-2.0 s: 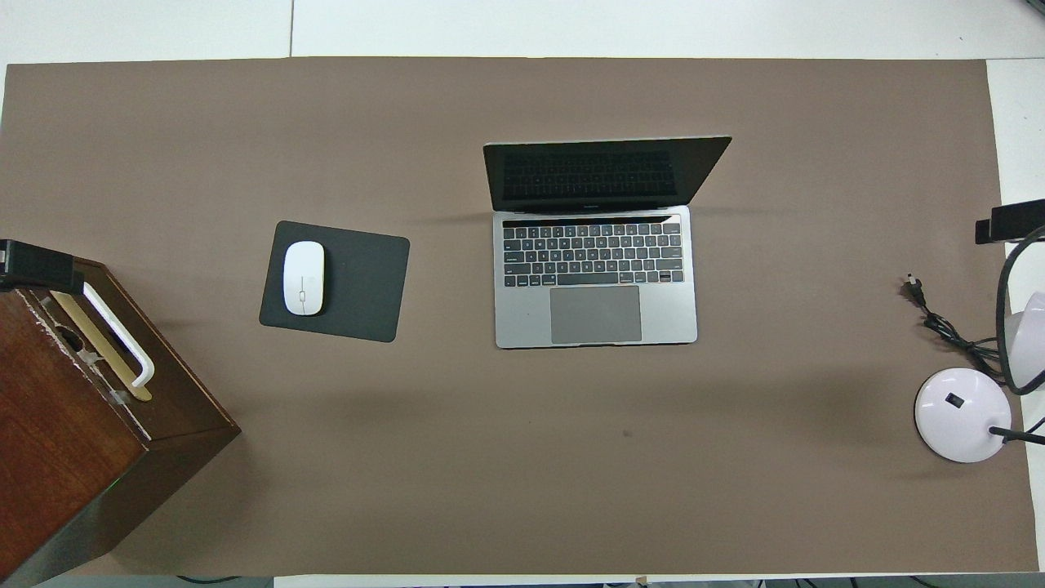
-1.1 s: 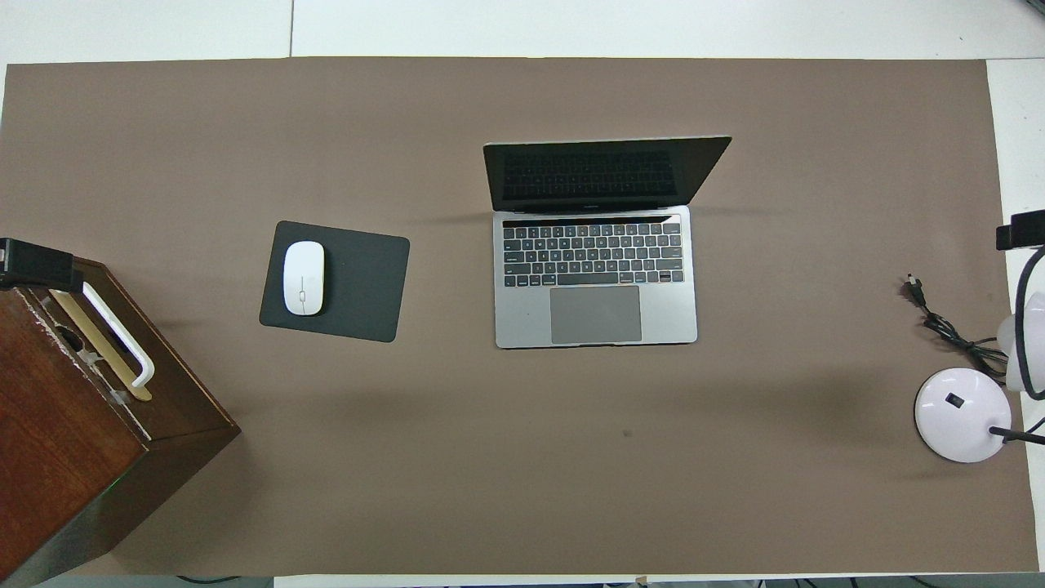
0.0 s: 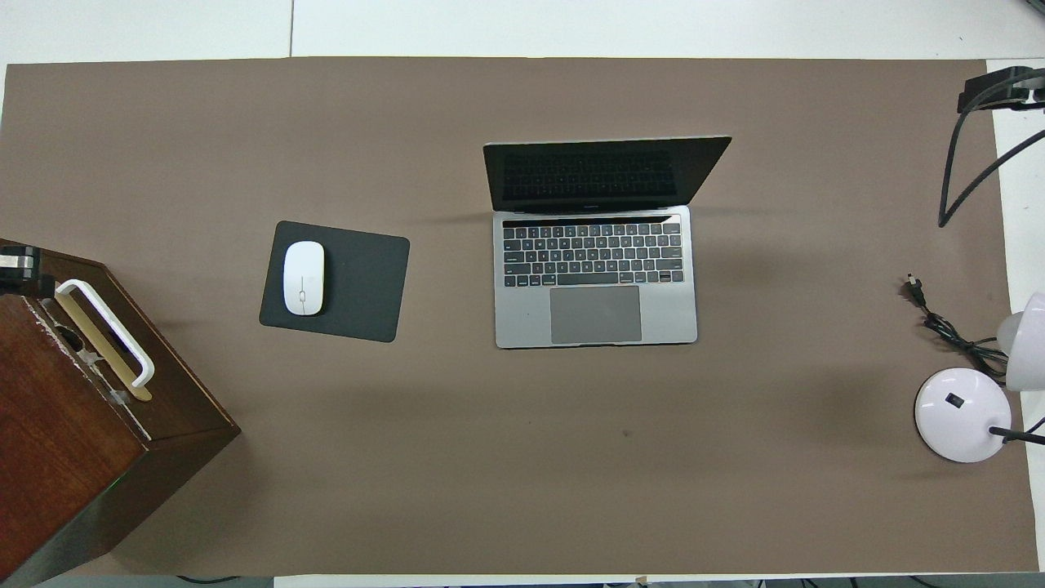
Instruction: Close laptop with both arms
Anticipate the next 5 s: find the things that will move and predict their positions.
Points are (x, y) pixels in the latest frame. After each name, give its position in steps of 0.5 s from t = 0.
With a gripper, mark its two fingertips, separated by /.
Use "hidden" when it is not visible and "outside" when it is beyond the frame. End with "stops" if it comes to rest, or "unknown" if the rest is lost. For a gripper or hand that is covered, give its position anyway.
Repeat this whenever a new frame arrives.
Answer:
robot's left gripper: (45, 286)/(38, 286) (69, 279)/(68, 279) (222, 277)/(221, 277) (332, 299)/(332, 299) (414, 309)/(414, 309) (474, 307)/(473, 306) (497, 309)/(497, 309) (513, 318)/(512, 318) stops
robot's right gripper: outside/(966, 99) (957, 65)/(933, 66) (946, 59)/(945, 59) (903, 38)/(902, 38) (806, 56)/(805, 56) (762, 59)/(761, 59) (698, 68)/(697, 68) (662, 80)/(661, 80) (641, 92)/(641, 92) (625, 128)/(625, 128) (621, 162)/(620, 162)

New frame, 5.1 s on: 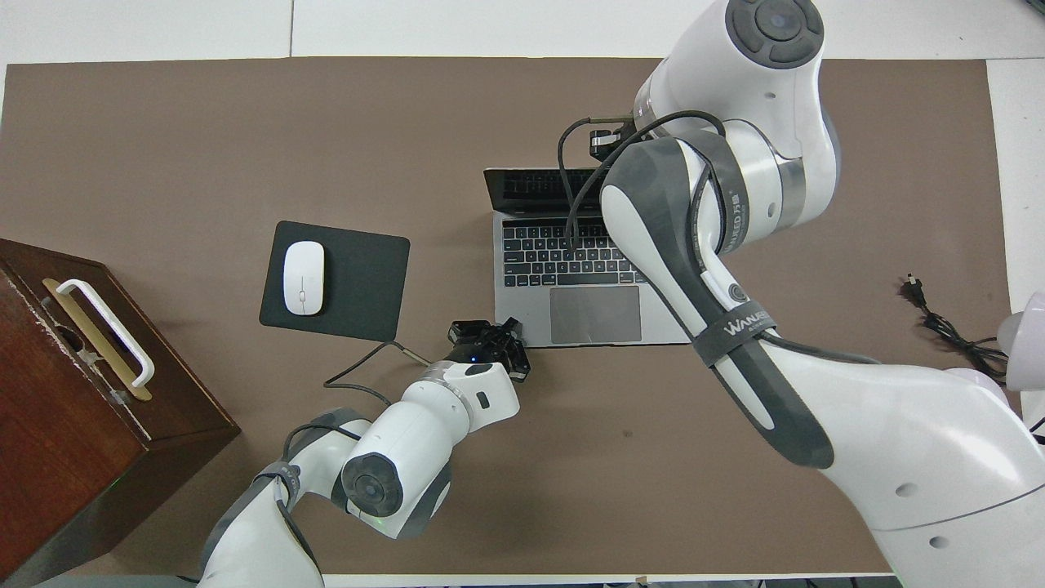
silver laptop: (599, 256) (598, 274) stops
robot's left gripper: (513, 321)/(512, 321) (513, 321)/(512, 321) (513, 321)/(512, 321) (513, 321)/(512, 321) (513, 321)/(512, 321) (513, 321)/(512, 321) (513, 321)/(512, 321) (513, 321)/(512, 320) (511, 319)/(511, 319) (485, 325)/(485, 325) (448, 354)/(447, 354)
robot's right gripper: (625, 167)/(625, 167) (622, 198)/(622, 198) (619, 225)/(618, 224) (619, 231)/(619, 231) (619, 234)/(619, 234) (621, 233)/(620, 233) (658, 204)/(657, 204) (764, 173)/(763, 173) (858, 157)/(857, 157) (974, 169)/(910, 179) outside/(971, 207)

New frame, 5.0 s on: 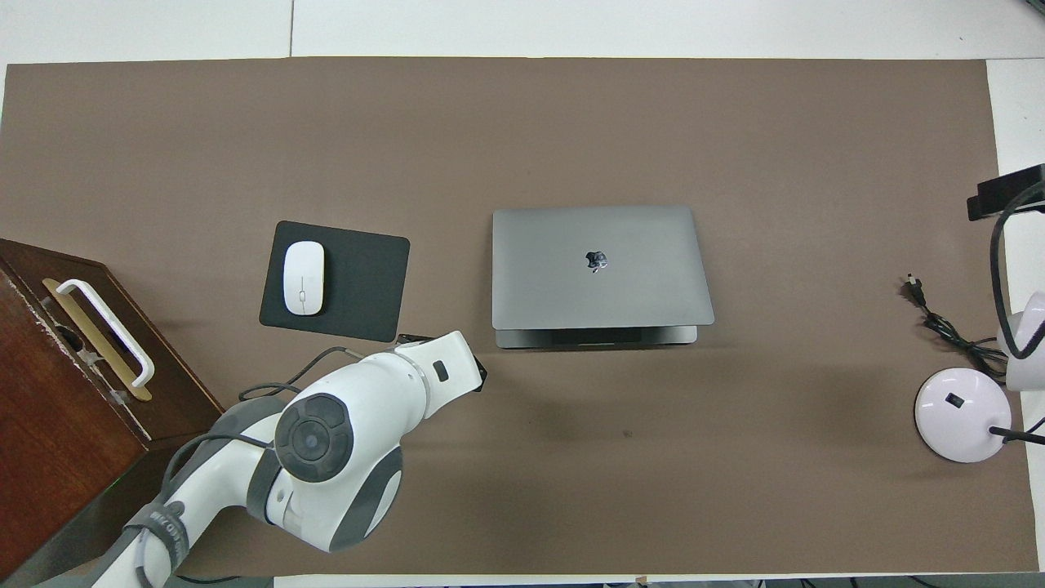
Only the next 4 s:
robot's left gripper: (449, 354)/(448, 354) (388, 358)/(387, 358) (285, 338)/(284, 338) (186, 312)/(122, 309) (107, 301)/(20, 309) (72, 277)/outside (88, 284)/outside (114, 284)/(28, 293) (113, 283)/(27, 293)
robot's right gripper: outside/(972, 208) outside/(966, 209) outside/(971, 214) (1039, 212)/(947, 224) outside/(957, 230) outside/(965, 230) outside/(965, 232) outside/(975, 236) outside/(981, 229)

